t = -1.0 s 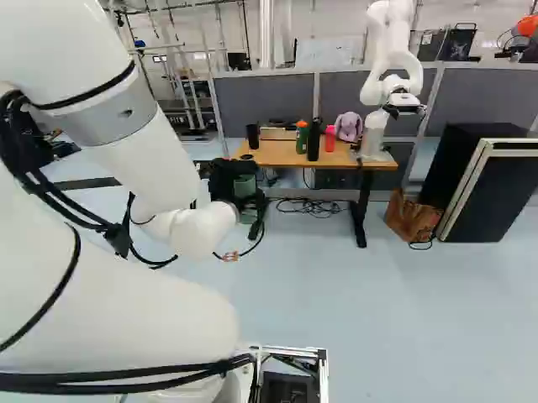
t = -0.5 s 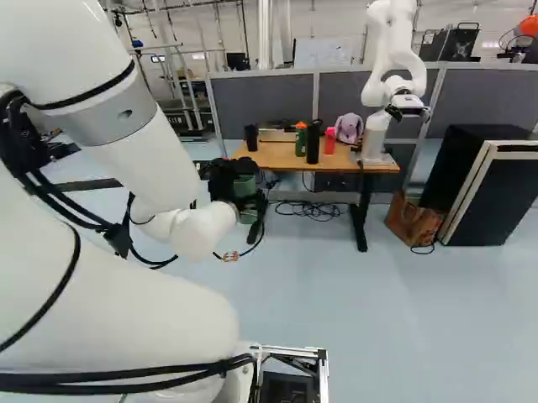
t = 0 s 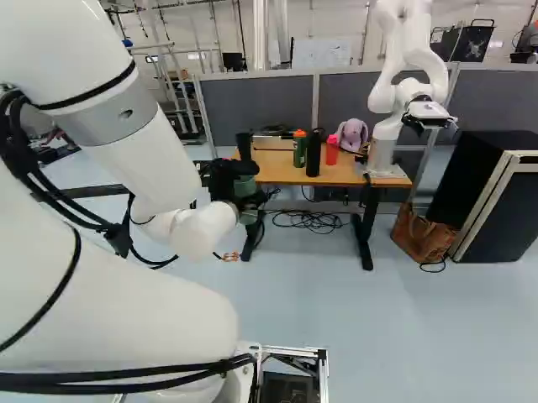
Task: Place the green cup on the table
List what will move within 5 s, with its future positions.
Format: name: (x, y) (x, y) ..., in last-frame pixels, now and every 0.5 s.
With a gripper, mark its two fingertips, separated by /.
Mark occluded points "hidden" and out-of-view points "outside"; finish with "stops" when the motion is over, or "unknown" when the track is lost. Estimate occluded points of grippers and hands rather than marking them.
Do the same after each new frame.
green cup: (246, 199) (246, 199) (248, 189) (249, 179) (251, 169) (254, 163) (258, 160) (260, 163) (262, 167) (263, 171) (262, 171)
left gripper: (234, 198)/(261, 198) (234, 198)/(261, 198) (236, 188)/(263, 188) (238, 178)/(264, 178) (240, 168)/(265, 168) (244, 163)/(268, 163) (247, 160)/(270, 160) (250, 161)/(272, 161) (252, 165)/(274, 165) (252, 170)/(276, 170) (247, 170)/(280, 170)
right gripper: (444, 131)/(454, 131) (491, 151)/(503, 151) (501, 162)/(514, 159) (510, 172)/(526, 167) (518, 181)/(535, 174) stops

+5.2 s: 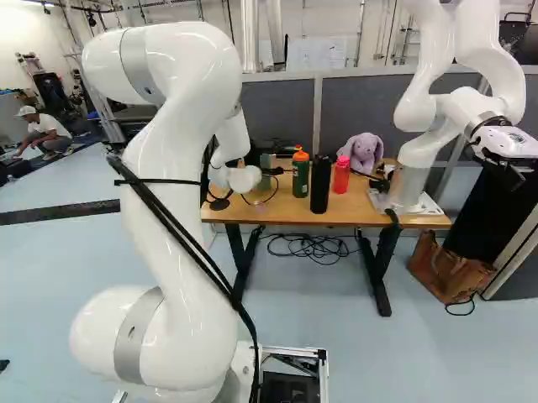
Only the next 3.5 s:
left gripper: (245, 170)/(282, 170) (242, 170)/(279, 169) (239, 171)/(277, 170) (236, 173)/(276, 173) (234, 175)/(275, 175) (231, 180)/(274, 179) (227, 188)/(274, 187) (224, 195)/(274, 195)

